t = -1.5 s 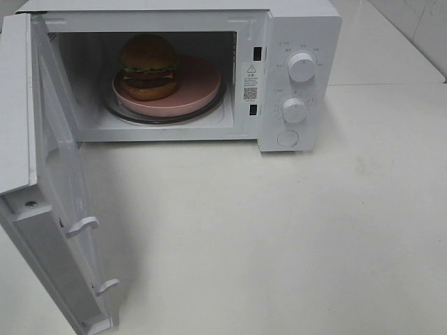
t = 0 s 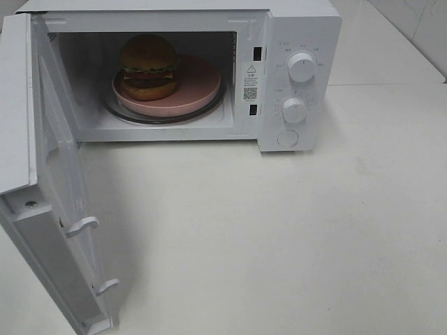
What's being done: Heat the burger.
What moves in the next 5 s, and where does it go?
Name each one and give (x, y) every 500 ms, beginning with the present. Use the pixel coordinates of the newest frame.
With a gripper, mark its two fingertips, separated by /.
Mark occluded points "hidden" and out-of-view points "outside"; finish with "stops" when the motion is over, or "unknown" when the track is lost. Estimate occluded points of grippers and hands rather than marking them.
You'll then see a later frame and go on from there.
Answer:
white microwave door: (56, 167) (56, 167) (56, 167) (56, 167) (56, 167) (56, 167) (56, 167) (83, 149) (128, 118) (142, 99) (146, 89)
left gripper: outside outside outside outside outside outside outside outside (99, 85)/(28, 85) (156, 69)/(81, 69) (204, 48)/(129, 50)

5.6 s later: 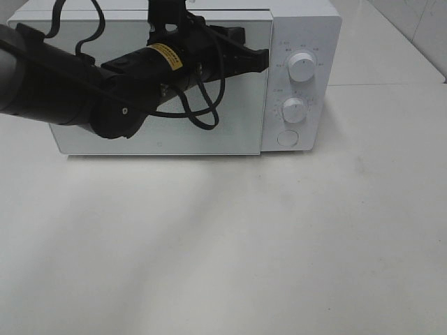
left gripper: (242, 33)/(166, 36) (246, 27)/(170, 31) (240, 37)/(164, 37) (228, 73)/(152, 63) (217, 124)/(140, 107) (207, 178)/(128, 155) (153, 183)/(83, 158) (31, 120)/(0, 101) outside outside outside

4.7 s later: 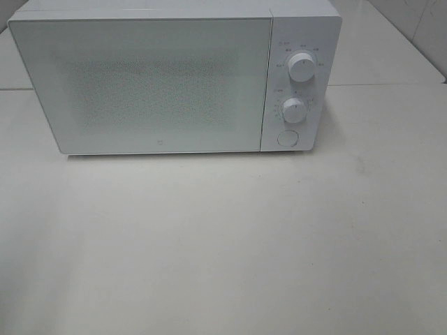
right gripper: outside outside outside outside outside outside outside outside outside (404, 112)/(446, 117) (356, 125)/(424, 128)

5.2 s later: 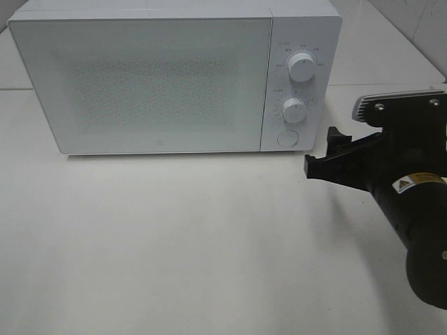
right gripper: (332, 131)/(412, 134) (302, 113)/(377, 116) (280, 112)/(351, 114) (266, 110)/(335, 112) (263, 107)/(329, 109) (267, 109)/(330, 110) (269, 108)/(328, 110) (270, 107)/(325, 109) (281, 107)/(312, 110) (284, 102)/(306, 117) (292, 98)/(298, 122)

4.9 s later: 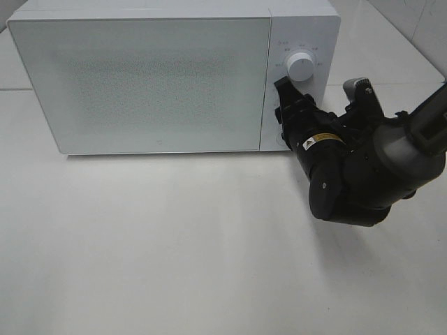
right gripper: (291, 98)/(299, 121) (295, 98)/(292, 122) (296, 98)/(291, 122) (295, 98)/(291, 123) (291, 95)/(286, 129) (270, 81)/(278, 150) (249, 116)/(288, 176) (250, 150)/(287, 176) (281, 190)/(332, 205) (353, 217)/(426, 234) outside

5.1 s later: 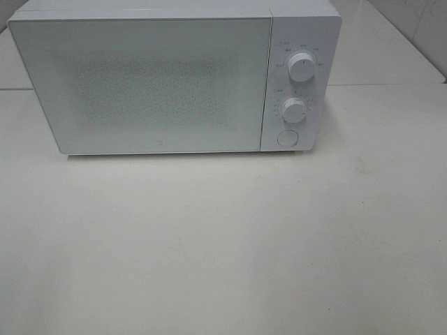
right gripper: outside outside outside outside outside outside outside (439, 74)/(446, 91) (399, 108)/(446, 120) (346, 134)/(421, 140) (302, 138)/(381, 140)

